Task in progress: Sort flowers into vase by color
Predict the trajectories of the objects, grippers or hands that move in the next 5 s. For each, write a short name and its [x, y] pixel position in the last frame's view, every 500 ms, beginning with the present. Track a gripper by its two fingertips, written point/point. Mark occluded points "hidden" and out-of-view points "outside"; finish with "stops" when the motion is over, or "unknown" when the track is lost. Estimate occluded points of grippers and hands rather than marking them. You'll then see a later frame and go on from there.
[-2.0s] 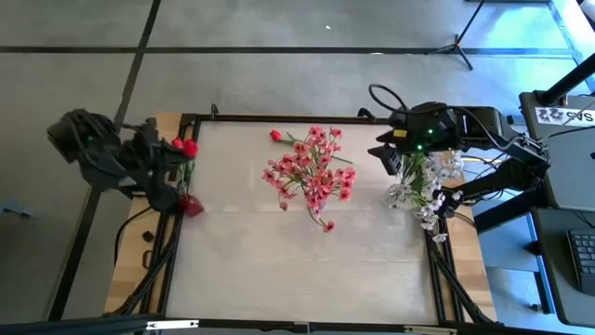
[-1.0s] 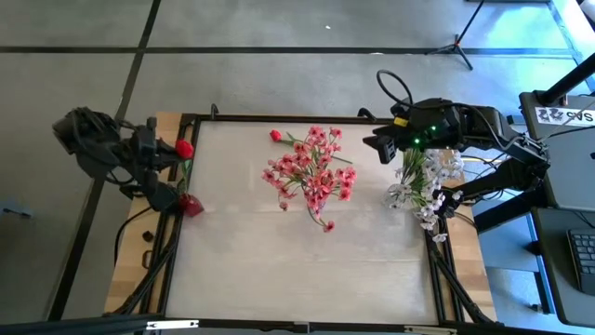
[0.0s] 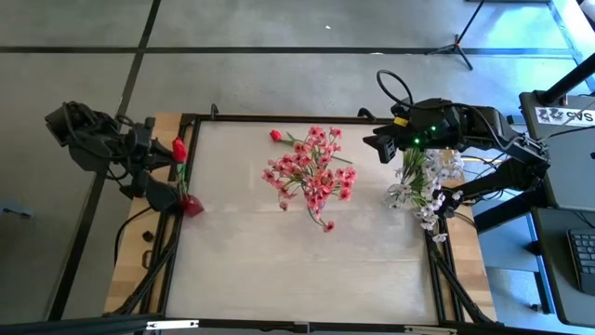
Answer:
red tulip with green stem: [182, 169] [186, 177] [185, 183] [183, 185] stops
robot's left gripper: [185, 161]/[185, 162] [192, 171]/[192, 172] [189, 178]/[189, 182] [181, 177]/[181, 183] [183, 148]/[183, 155] [176, 113]/[177, 121] [174, 106]/[176, 113] [171, 98]/[173, 104] [169, 94]/[172, 100] [172, 101]/[175, 106] [171, 100]/[174, 105]
robot's right gripper: [363, 139]/[373, 132] [363, 139]/[373, 132] [364, 140]/[373, 131] [364, 140]/[373, 131] [364, 136]/[374, 126] [334, 92]/[345, 85] [319, 84]/[329, 82] [318, 115]/[326, 109] [309, 146]/[314, 137] [307, 155]/[309, 147] [308, 154]/[311, 147]

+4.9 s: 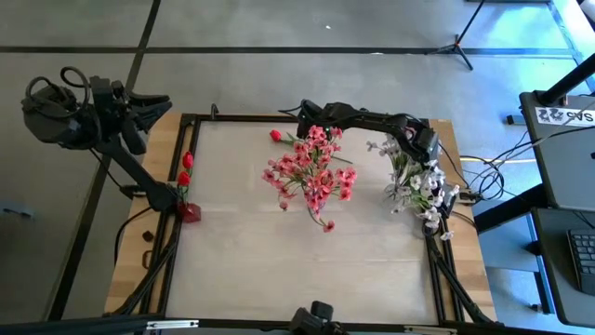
red tulip with green stem: [305, 147] [305, 147] [305, 147] [306, 147] [299, 118] [291, 83] [281, 57] [262, 87] [262, 91] [251, 100] [197, 128]
robot's left gripper: [171, 100]/[174, 105] [171, 99]/[173, 105] [170, 99]/[173, 105] [171, 99]/[173, 105] [172, 101]/[174, 107] [178, 111]/[181, 118] [195, 124]/[200, 139] [265, 111]/[269, 129] [281, 107]/[283, 125] [279, 117]/[279, 119] [207, 145]/[207, 146]
robot's right gripper: [308, 154]/[310, 147] [315, 158]/[318, 150] [318, 157]/[321, 150] [319, 154]/[320, 153] [311, 128]/[311, 128] [305, 98]/[305, 98] [297, 101]/[297, 101] [285, 130]/[285, 130] [285, 134]/[285, 134] [286, 137]/[286, 134] [293, 150]/[290, 132]

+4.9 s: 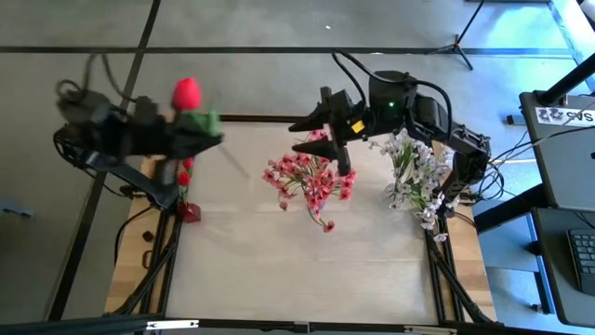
red tulip with green stem: [204, 122] [171, 152] [179, 189] [180, 207] [169, 196] [161, 188] [169, 189] [176, 190] [178, 196] [176, 202] [174, 204]
robot's left gripper: [226, 135]/[226, 136] [180, 171]/[179, 172] [182, 210]/[182, 211] [181, 226]/[180, 226] [157, 201]/[157, 202] [168, 192]/[167, 193] [176, 196]/[176, 197] [178, 198]/[178, 199] [181, 199]/[179, 202] [177, 207]/[170, 213] [165, 184]/[159, 189]
robot's right gripper: [293, 147]/[290, 130] [292, 146]/[293, 130] [292, 132]/[296, 119] [294, 124]/[300, 112] [295, 119]/[302, 109] [291, 123]/[299, 113] [284, 128]/[292, 118] stops

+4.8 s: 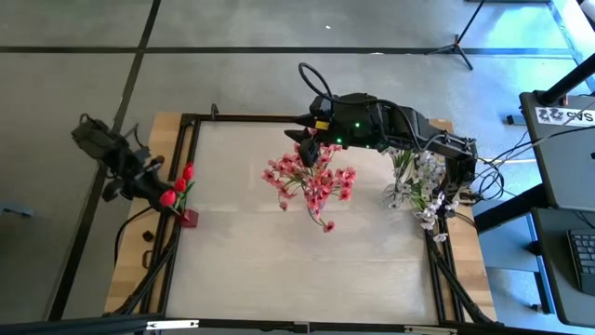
red tulip with green stem: [174, 204] [174, 204] [174, 204] [174, 204] [174, 204] [177, 204] [177, 204] [177, 204] [177, 205] [177, 207] [172, 218]
red tulip with green stem: [180, 195] [180, 195] [180, 195] [180, 195] [180, 195] [180, 195] [180, 195] [180, 195] [181, 196] [181, 199] [178, 210]
robot's left gripper: [166, 196]/[158, 201] [174, 165]/[170, 171] [179, 162]/[179, 163] [173, 149]/[173, 149] [182, 147]/[182, 147] [205, 138]/[205, 138] [211, 127]/[211, 127] [215, 123]/[215, 123] [211, 129]/[211, 129] [224, 147]/[224, 147] [230, 167]/[230, 167]
robot's right gripper: [286, 131]/[293, 120] [285, 132]/[293, 121] [281, 131]/[287, 119] [278, 125]/[285, 113] [280, 112]/[287, 100] [278, 107]/[284, 95] [276, 119]/[281, 108] [278, 139]/[282, 127] [282, 144]/[286, 131] stops

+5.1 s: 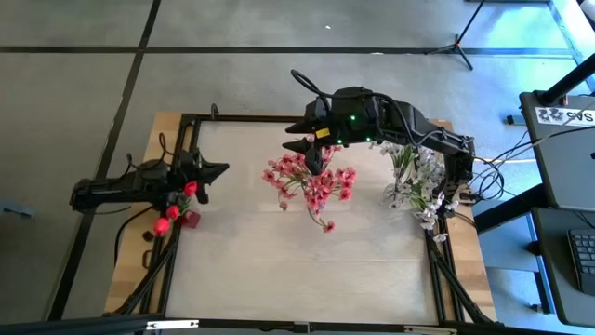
robot's right gripper: [283, 145]/[287, 131] [284, 148]/[287, 135] [285, 150]/[288, 136] [283, 114]/[283, 109] [297, 86]/[297, 86] [382, 92]/[382, 92] [472, 89]/[472, 89] [492, 114]/[492, 114] [473, 129]/[473, 130] [453, 137]/[453, 137] [444, 136]/[444, 137]

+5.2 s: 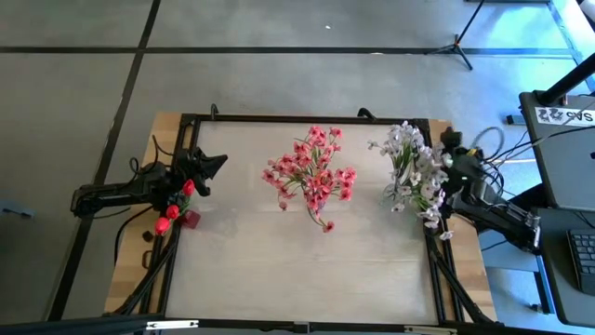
robot's right gripper: [449, 128]/[449, 128] [466, 118]/[466, 118] [497, 148]/[497, 148] [496, 188]/[496, 188] [479, 220]/[479, 220] [473, 228]/[473, 228] [542, 205]/[542, 205] [510, 143]/[510, 142] [488, 125]/[488, 125] [464, 128]/[464, 128] [457, 128]/[458, 128]

